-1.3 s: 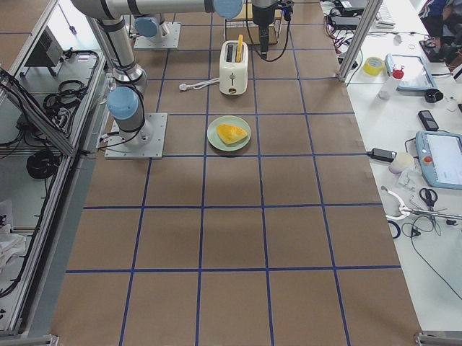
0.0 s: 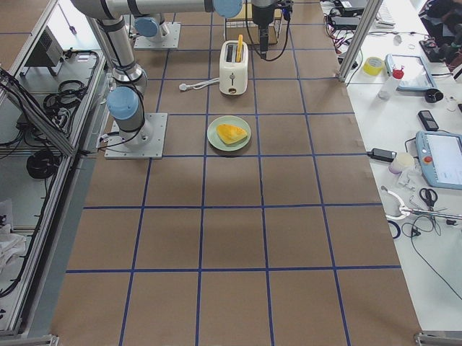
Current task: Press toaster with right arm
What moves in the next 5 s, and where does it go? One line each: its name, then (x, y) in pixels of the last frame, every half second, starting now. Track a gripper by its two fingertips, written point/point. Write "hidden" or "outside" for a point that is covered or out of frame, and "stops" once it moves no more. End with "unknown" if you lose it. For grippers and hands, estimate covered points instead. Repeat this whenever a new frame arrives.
black robot gripper: (263, 58)/(265, 58) (255, 52)/(257, 52) (247, 50)/(249, 50) (241, 60)/(243, 60) (235, 70)/(237, 70) (232, 76)/(234, 76) (232, 79)/(234, 79) (232, 80)/(234, 80) (232, 82)/(234, 82) (237, 77)/(239, 77) (246, 67)/(247, 67)

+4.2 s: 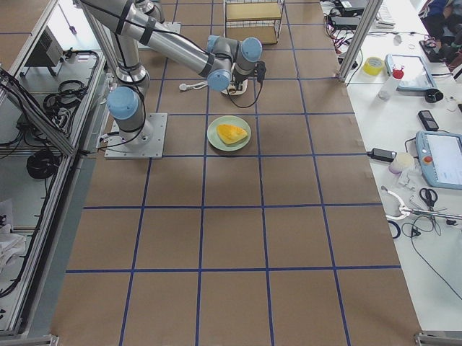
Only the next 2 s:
black robot gripper: (232, 83)/(234, 83) (241, 73)/(243, 73) (250, 62)/(251, 62) (259, 59)/(260, 59) (267, 59)/(269, 59)

